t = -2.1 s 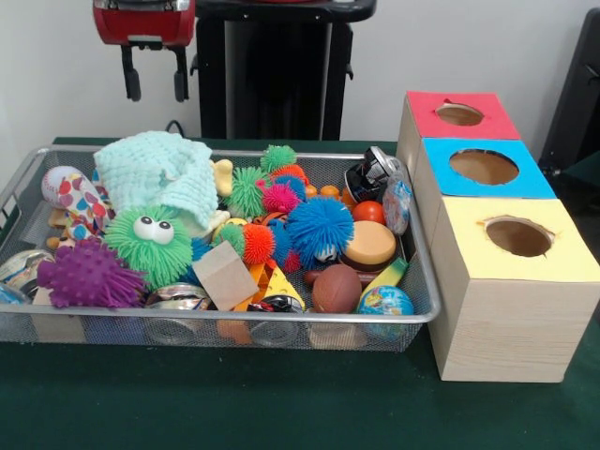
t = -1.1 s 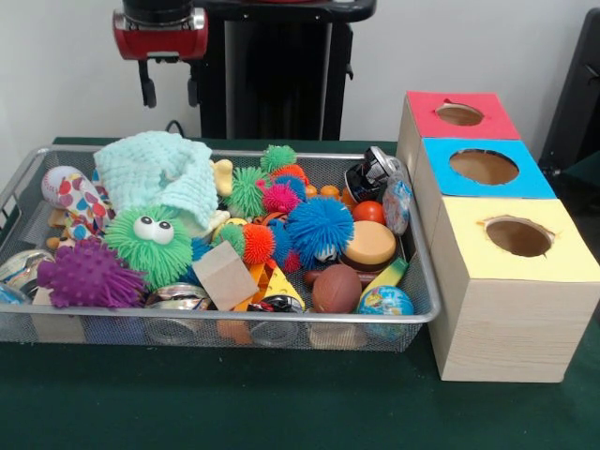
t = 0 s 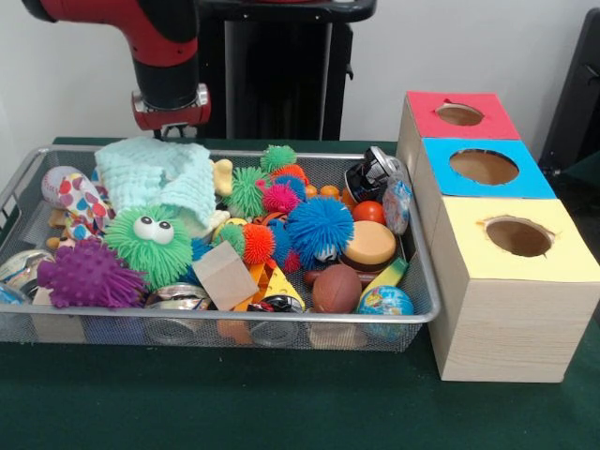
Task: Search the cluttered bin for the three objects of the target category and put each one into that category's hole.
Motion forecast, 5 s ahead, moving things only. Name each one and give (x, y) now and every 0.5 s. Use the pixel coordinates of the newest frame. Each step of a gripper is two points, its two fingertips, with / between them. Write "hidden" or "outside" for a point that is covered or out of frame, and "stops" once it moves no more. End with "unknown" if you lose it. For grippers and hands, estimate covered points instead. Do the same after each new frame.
mint green towel: (157, 182) (155, 182) (156, 176) (159, 178) (164, 193) stops
polka-dot cloth: (105, 182) (105, 182) (105, 180) (109, 175) (119, 161) (127, 159) (128, 157) (128, 157) (128, 158) (127, 159) (124, 159)
gripper: (195, 155)/(169, 159) (188, 163)/(162, 166) (189, 144)/(161, 147) (197, 144)/(165, 144) (160, 156)/(126, 153) (126, 144)/(88, 140) (77, 182)/(39, 176) (80, 217)/(44, 212) (124, 222)/(90, 219) (119, 234)/(86, 232) (107, 239)/(74, 237)

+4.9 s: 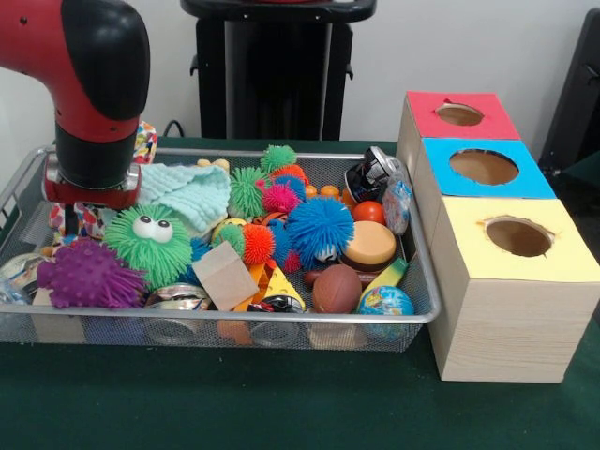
polka-dot cloth: (80, 218) (77, 218) (68, 216) (59, 216) (63, 220) (71, 220) (77, 221) (89, 221) (106, 213) (164, 180) (202, 156)
mint green towel: (166, 194) (166, 194) (165, 193) (163, 192) (163, 192) (163, 192) (163, 192) (167, 193) (179, 192) (178, 185) (165, 192)
polka-dot cloth: (124, 159) (123, 159) (123, 158) (123, 158) (123, 158) (123, 158) (123, 158) (122, 160) (120, 169) (112, 171) (103, 172)
small brown plush animal: (61, 253) (60, 254) (60, 254) (60, 254) (60, 253) (62, 251) (67, 249) (77, 249) (95, 244) (140, 206) (183, 191)
green puffer ball with eyes: (148, 245) (148, 245) (148, 245) (148, 245) (148, 245) (148, 245) (148, 245) (149, 245) (156, 247) (161, 255) (157, 258)
gripper: (108, 239)/(75, 237) (104, 238)/(70, 236) (85, 229)/(50, 225) (64, 226)/(27, 222) (74, 238)/(40, 234) (78, 242)/(62, 240) (76, 242)/(75, 242) (86, 242)/(86, 242) (110, 226)/(109, 226) (156, 184)/(155, 184) (196, 163)/(195, 163)

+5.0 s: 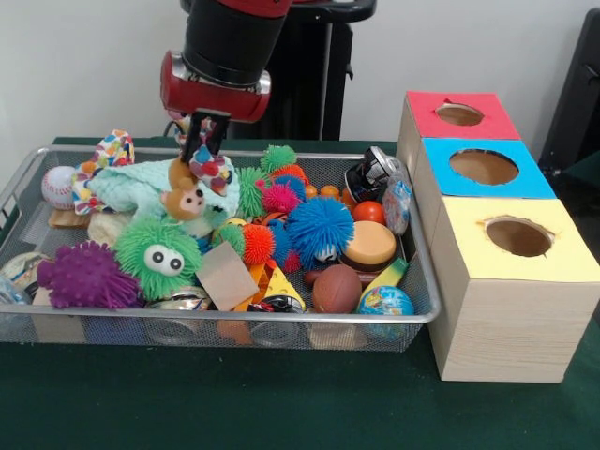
polka-dot cloth: (202, 156) (220, 161) (233, 179) (240, 186) (243, 188) (248, 182) (261, 180) (273, 177) (274, 174) (278, 171) (299, 160)
small brown plush animal: (183, 191) (205, 195) (212, 207) stops
gripper: (188, 168)/(187, 168) (207, 161)/(206, 161) (222, 182)/(221, 182) (244, 191)/(213, 189) (247, 192)/(216, 190) (247, 190)/(216, 187) (261, 181)/(229, 177) (277, 179)/(246, 175) (267, 173)/(266, 173) (264, 173)/(264, 173) (280, 165)/(280, 165)

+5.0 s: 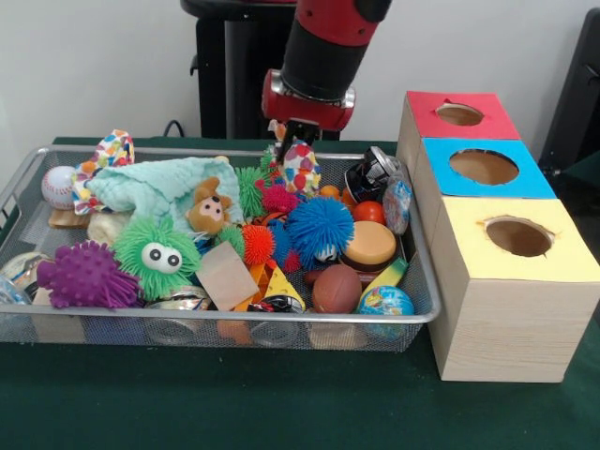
polka-dot cloth: (295, 161) (346, 154) (417, 153) (496, 173) (566, 217) hidden hidden hidden hidden hidden (586, 236)
gripper: (284, 163)/(284, 163) (323, 157)/(323, 157) (388, 155)/(388, 155) (471, 164)/(471, 164) (549, 219)/(548, 219) outside outside outside outside outside outside

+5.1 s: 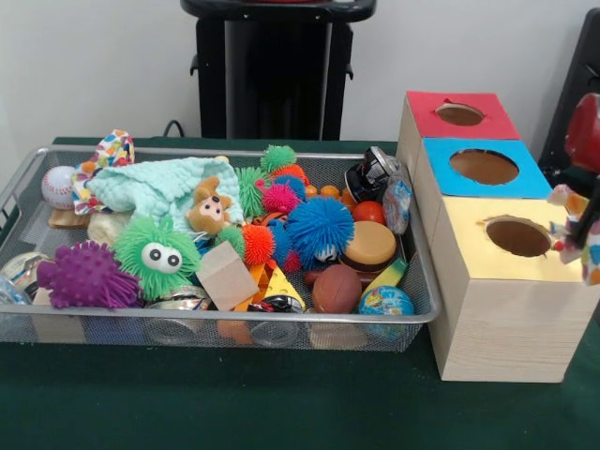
polka-dot cloth: (586, 236) (562, 258) (548, 271) (516, 274) (503, 257) (496, 203) (551, 147) (595, 120) (595, 141) (584, 178) (568, 208)
gripper: (581, 246)/(580, 246) (544, 262)/(544, 262) (535, 274)/(535, 274) (502, 278)/(502, 277) (490, 252)/(490, 252) (472, 200)/(472, 200) (556, 138)/(556, 138) outside outside (585, 192)/(584, 192) (554, 215)/(554, 215)

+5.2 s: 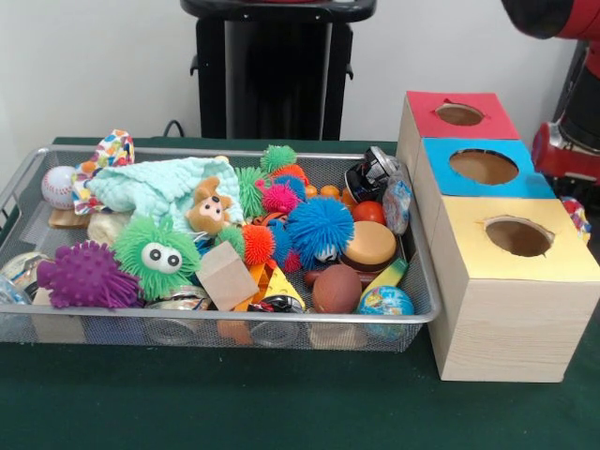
polka-dot cloth: (563, 217) (561, 227) (564, 227) (576, 204) (592, 168) hidden hidden hidden (590, 205) (576, 226) (566, 233)
gripper: (549, 221)/(549, 221) (547, 232)/(547, 232) (548, 233)/(548, 233) (562, 212)/(561, 212) (590, 174)/(590, 174) outside outside outside (595, 215)/(595, 215) (568, 226)/(568, 226) (543, 240)/(543, 240)

